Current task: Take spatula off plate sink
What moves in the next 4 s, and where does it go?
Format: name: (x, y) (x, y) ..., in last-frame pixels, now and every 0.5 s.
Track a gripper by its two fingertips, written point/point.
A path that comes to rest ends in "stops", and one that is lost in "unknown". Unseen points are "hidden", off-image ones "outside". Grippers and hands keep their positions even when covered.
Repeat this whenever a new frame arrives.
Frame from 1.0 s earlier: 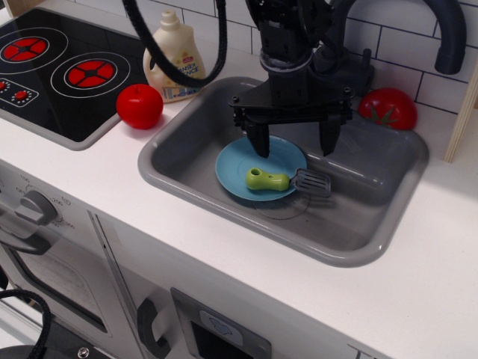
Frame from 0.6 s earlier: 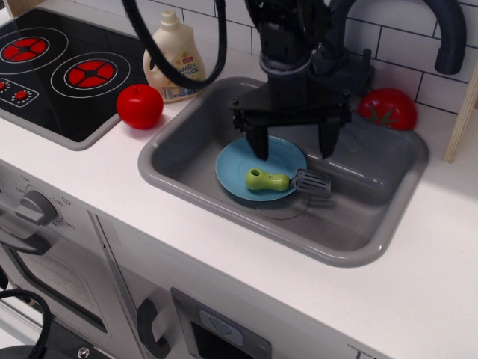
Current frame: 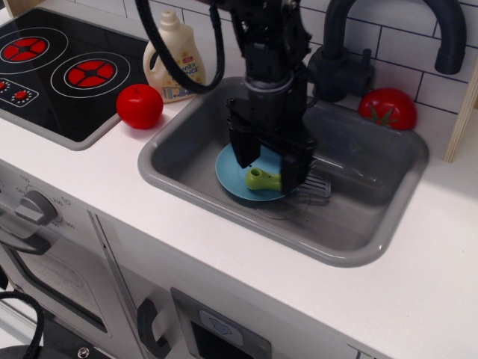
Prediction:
green-handled spatula: (288, 182) (288, 182) (288, 182) (286, 178) (284, 158) (308, 180) (333, 202) (332, 210) (332, 213)
blue plate: (261, 168) (261, 168) (261, 168) (254, 166) (250, 165) stops
black robot gripper: (244, 167)/(288, 192) (255, 168)/(288, 200) (263, 173)/(288, 209) (266, 177)/(283, 199) (267, 161)/(282, 177) (291, 184)/(310, 200) (315, 208)/(338, 223) (313, 201)/(354, 221) (288, 177)/(338, 194)

